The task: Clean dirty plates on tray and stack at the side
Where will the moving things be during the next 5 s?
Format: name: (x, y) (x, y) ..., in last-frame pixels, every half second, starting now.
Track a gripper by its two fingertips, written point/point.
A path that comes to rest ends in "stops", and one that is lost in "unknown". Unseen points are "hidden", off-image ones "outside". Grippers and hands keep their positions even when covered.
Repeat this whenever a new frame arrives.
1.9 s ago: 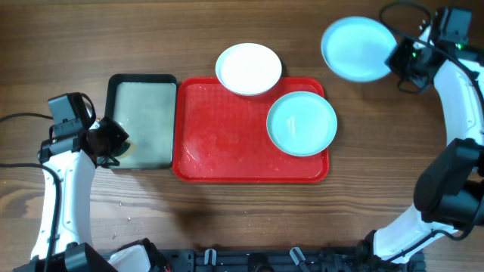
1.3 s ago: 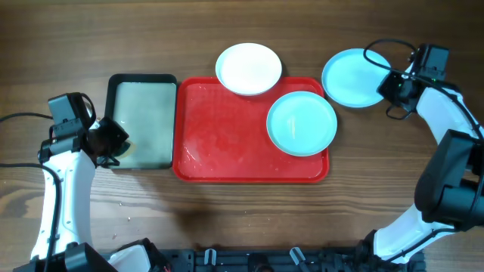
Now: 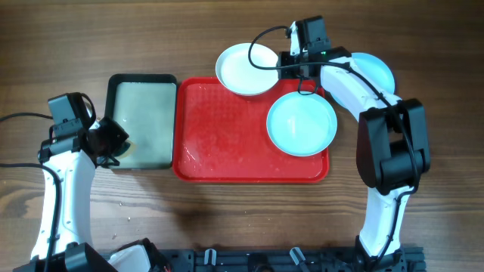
white plate: (249, 69) (249, 69) (249, 69) (248, 71) (242, 83) (235, 94) (229, 106) (225, 115) (232, 118) stops
yellow-green sponge: (125, 147) (128, 147) (128, 147) (128, 147) (128, 147) (128, 147) (128, 147) (128, 147) (128, 147) (148, 134) (170, 123)
robot's left gripper: (117, 138)/(118, 138) (121, 137)/(121, 137) (121, 137)/(121, 136) (121, 137)/(121, 136) (121, 136)/(121, 136) (121, 136)/(121, 136) (121, 136)/(121, 136) (121, 136)/(121, 136) (121, 136)/(121, 136) (138, 126)/(138, 126) (176, 114)/(176, 114)
robot's right gripper: (278, 66)/(291, 66) (276, 68)/(285, 69) (276, 70)/(282, 71) (277, 75)/(283, 75) (269, 93)/(269, 93) (251, 111)/(261, 112) (248, 99)/(258, 97) (255, 103)/(256, 103) (264, 110)/(267, 110) stops

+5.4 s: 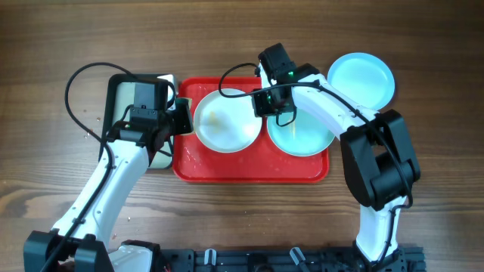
yellow-green sponge: (186, 116) (194, 113) (206, 120) (204, 126) (201, 133) (205, 128) (211, 120) (203, 131) (204, 129) (217, 128) (218, 128)
robot's left gripper: (185, 114)/(185, 114) (194, 111)/(194, 111) (205, 118)/(205, 118) (203, 118)/(203, 118) (198, 129)/(198, 129) (204, 128)/(205, 128) (218, 127)/(218, 126) (199, 129)/(199, 129) (207, 125)/(207, 125) (220, 125)/(220, 125) (234, 125)/(234, 125)
robot's right gripper: (259, 110)/(259, 110) (254, 107)/(258, 107) (258, 112)/(259, 112) (248, 118)/(249, 118) stops

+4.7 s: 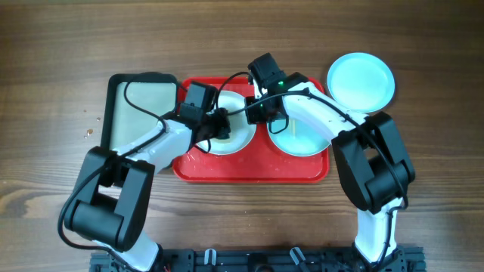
white plate: (224, 122) (221, 125) (218, 127) (216, 129) (216, 129) (214, 130) (214, 130) (214, 130) (214, 130) (218, 124) (215, 101)
yellow-green sponge: (222, 128) (215, 127) (208, 126) (208, 126) (224, 128) (209, 125) (186, 131) (162, 139) (138, 147) stops
robot's left gripper: (226, 125)/(226, 125) (228, 125)/(228, 125) (194, 121)/(194, 121) (208, 121)/(208, 121) (232, 129)/(233, 129) (204, 120)/(205, 120) (191, 121)/(191, 121) (129, 130)/(129, 130) (132, 138)/(132, 138) stops
robot's right gripper: (253, 117)/(253, 117) (247, 118)/(247, 118) (243, 120)/(244, 120) (245, 120)/(245, 120) (246, 121)/(246, 121) (244, 121)/(244, 121) (241, 121)/(247, 120) (241, 122)/(249, 121) (243, 123)/(251, 122) (250, 120)/(250, 119) (245, 83)/(246, 83)

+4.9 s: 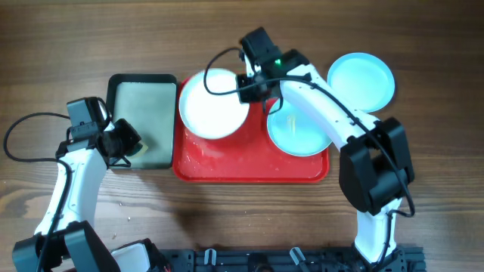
white plate: (214, 104) (217, 90) (220, 96) (197, 89) (164, 76) (140, 69) (135, 56) (135, 56) (135, 56) (152, 72) (207, 67)
robot's right gripper: (246, 94)/(246, 94) (250, 81)/(250, 81) (253, 87)/(253, 87) (251, 86)/(251, 86) (201, 67)/(201, 66) (168, 50)/(168, 50) (158, 41)/(158, 41) (158, 41)/(158, 41) (158, 41)/(158, 41) (177, 71)/(178, 71) (237, 51)/(237, 51)

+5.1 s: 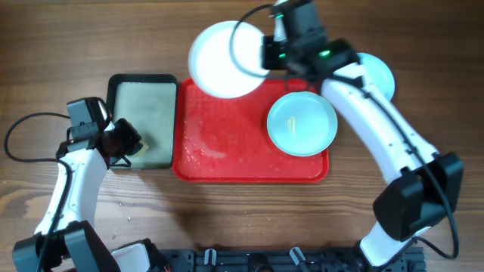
white plate: (230, 60) (344, 44) (363, 85) stops
teal plate: (302, 123) (302, 123) (302, 123) (302, 123) (302, 123) (267, 119) (231, 129) (227, 131) stops
yellow-green sponge: (138, 147) (138, 147) (140, 146) (140, 146) (140, 146) (140, 146) (140, 146) (140, 145) (150, 137) (198, 107) (208, 116)
robot's left gripper: (132, 137)/(132, 137) (132, 137)/(132, 137) (133, 137)/(133, 137) (133, 137)/(133, 137) (133, 137)/(133, 137) (133, 137)/(133, 137) (133, 137)/(133, 137) (133, 137)/(133, 137) (138, 131)/(138, 131) (197, 106)/(197, 106) (210, 115)/(210, 115)
robot's right gripper: (267, 49)/(268, 49) (383, 52)/(383, 52) (396, 95)/(397, 96) (378, 92)/(400, 109) (328, 125)/(342, 128) (307, 127)/(307, 127) (260, 139)/(261, 139) (251, 133)/(267, 135) (252, 119)/(266, 118) (257, 118)/(265, 117) (258, 124)/(263, 124)

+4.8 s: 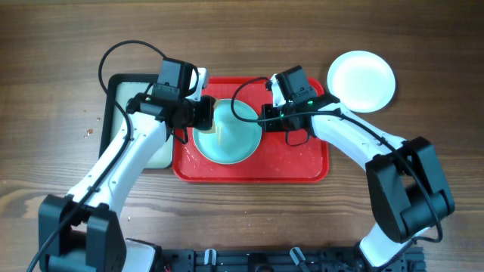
teal plate: (227, 131) (225, 131) (222, 129) (221, 123) stops
yellow-green sponge: (208, 115) (208, 118) (207, 122) (207, 122) (208, 123) (211, 126) (212, 126) (212, 127) (211, 126) (209, 124) (225, 122)
robot's left gripper: (209, 113)/(209, 113) (211, 114)/(211, 114) (207, 117)/(207, 117) (208, 115)/(208, 115) (205, 118)/(205, 118) (206, 123)/(214, 123) (207, 122)/(212, 121) (208, 123)/(208, 123) (232, 125)/(232, 125) (207, 105)/(208, 105) (220, 114)/(220, 114)
robot's right gripper: (259, 121)/(265, 121) (256, 119)/(256, 119) (254, 123)/(260, 124) (252, 118)/(252, 119) stops

